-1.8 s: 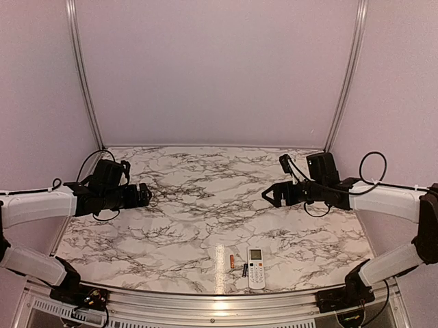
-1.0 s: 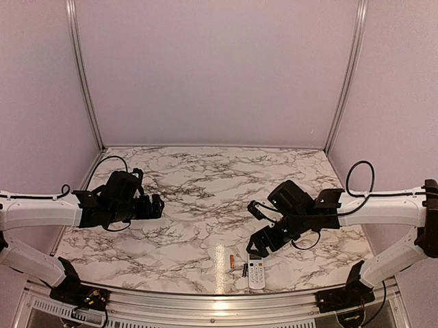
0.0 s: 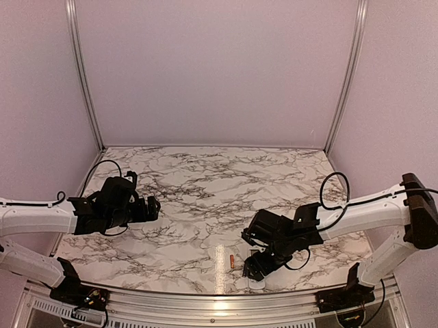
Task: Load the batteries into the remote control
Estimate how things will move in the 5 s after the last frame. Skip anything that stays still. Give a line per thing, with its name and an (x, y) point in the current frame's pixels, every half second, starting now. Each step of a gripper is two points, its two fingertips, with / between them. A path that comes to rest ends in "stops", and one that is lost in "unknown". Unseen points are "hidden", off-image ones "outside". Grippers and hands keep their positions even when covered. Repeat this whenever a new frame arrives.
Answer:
white remote control: (256, 268) (260, 267) (268, 260) (264, 236) (233, 192) (215, 181) (208, 182) (207, 181) (206, 184) (214, 185) (223, 191)
robot's left gripper: (135, 208)/(160, 205) (134, 207)/(159, 204) (134, 207)/(159, 204) (137, 206)/(161, 204) (153, 193)/(170, 194) (190, 198)/(200, 209) (212, 202)/(220, 217) (216, 198)/(221, 208) (212, 198)/(219, 206) (210, 196)/(222, 204) (215, 203)/(228, 211)
robot's right gripper: (248, 275)/(268, 263) (249, 273)/(268, 262) (260, 263)/(275, 256) (262, 246)/(273, 241) (227, 194)/(235, 191) (212, 182)/(214, 179) (205, 187)/(205, 183) (205, 186)/(203, 182) (211, 186)/(211, 178) (218, 188)/(229, 183) (219, 188)/(230, 185)

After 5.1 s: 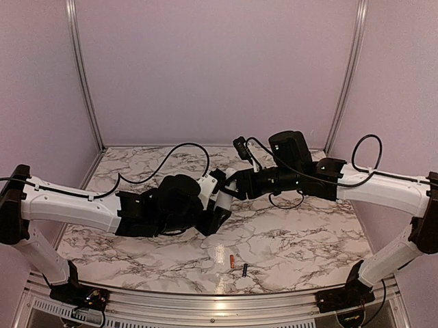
white remote control: (225, 193) (234, 195) (232, 200) (225, 213) (222, 222) (221, 228) (218, 231) stops
robot's left gripper: (217, 206)/(230, 214) (211, 203)/(234, 217) (177, 192)/(200, 212) (175, 205)/(190, 234) (193, 219)/(200, 245) (207, 230)/(211, 250) (212, 235)/(214, 254) (212, 235)/(213, 254) (212, 234)/(213, 253) (212, 231)/(213, 249) (212, 229)/(214, 249)
robot's right gripper: (220, 188)/(230, 185) (227, 185)/(231, 184) (229, 191)/(231, 191) (221, 206)/(223, 206) (222, 211)/(223, 212) (219, 219)/(220, 220) (215, 220)/(217, 221) stops

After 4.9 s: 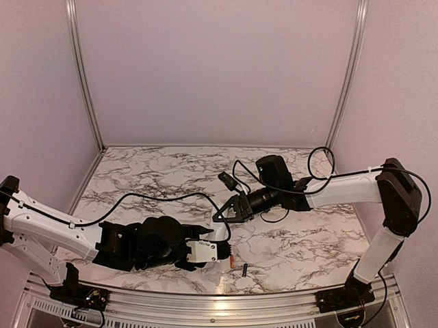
robot's left gripper: (212, 230)/(213, 250) (214, 230)/(216, 252) (215, 233)/(216, 255) (214, 232)/(216, 254) (214, 230)/(215, 251) (214, 228)/(215, 254) stops

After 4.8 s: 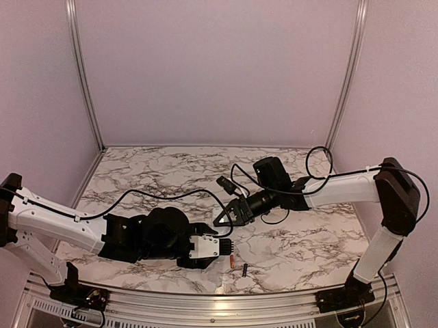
white remote control: (218, 233) (219, 231) (220, 229) (222, 227) (225, 224) (227, 215) (228, 204) (235, 205) (243, 207) (252, 208) (258, 209)
robot's left gripper: (216, 233)/(216, 256) (215, 232)/(216, 252) (215, 226)/(215, 247) (215, 226)/(216, 247) (208, 221)/(212, 246) (192, 196)/(209, 212) (202, 213)/(215, 222) (200, 210)/(214, 220) (193, 206)/(207, 217) (207, 213)/(221, 227) (212, 229)/(225, 239)
robot's right gripper: (214, 224)/(215, 225) (214, 222)/(215, 223) (216, 218)/(218, 219) (218, 215)/(220, 217) (223, 212)/(224, 214) (225, 193)/(228, 193) (224, 193)/(228, 191) (220, 199)/(225, 196) (250, 169)/(255, 168) (253, 196)/(256, 196) (257, 199)/(259, 199)

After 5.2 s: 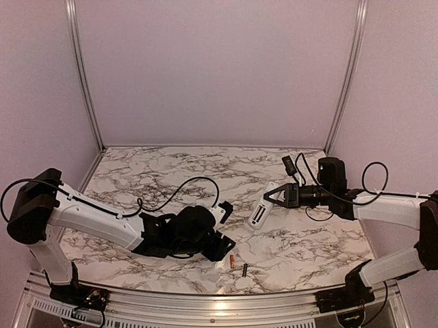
white remote control: (264, 206) (266, 208) (268, 210) (271, 210) stops
orange battery: (232, 261) hidden hidden (231, 264) hidden hidden hidden hidden hidden (194, 229) (197, 225)
robot's left gripper: (221, 236)/(234, 245) (224, 251)/(236, 258) (228, 253)/(239, 263) (231, 246)/(241, 255) (227, 252)/(235, 258) (227, 254)/(230, 256) (195, 229)/(197, 229) (187, 226)/(189, 225) (179, 234)/(182, 232) (163, 217)/(186, 208) (177, 197)/(196, 217)
robot's right gripper: (265, 196)/(266, 196) (267, 200)/(269, 200) (271, 198)/(273, 199) stops

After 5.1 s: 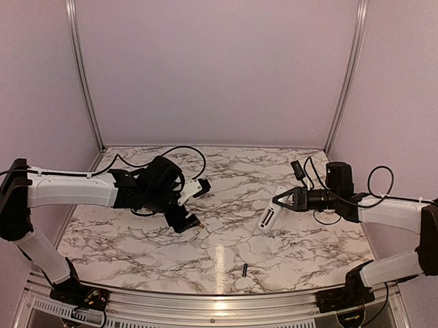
white remote control: (272, 209) (272, 209) (272, 211) (272, 211) (270, 209) (256, 215) (247, 223) (248, 226) stops
orange battery: (198, 224) (203, 219) (207, 219) (206, 221) hidden (211, 202) (242, 231) (240, 234) hidden hidden hidden
robot's left gripper: (186, 200)/(198, 223) (197, 205)/(198, 223) (202, 215)/(201, 225) (204, 218)/(204, 222) (199, 208)/(200, 210) (205, 212)/(207, 213) (238, 234)/(239, 235) (235, 239)/(237, 240) (238, 236)/(240, 237) stops
robot's right gripper: (274, 199)/(275, 200) (274, 200)/(275, 200) (273, 201)/(275, 202) (273, 201)/(275, 202) (271, 200)/(273, 200) (254, 206)/(255, 207) (247, 214)/(249, 215) (248, 216)/(250, 217) stops

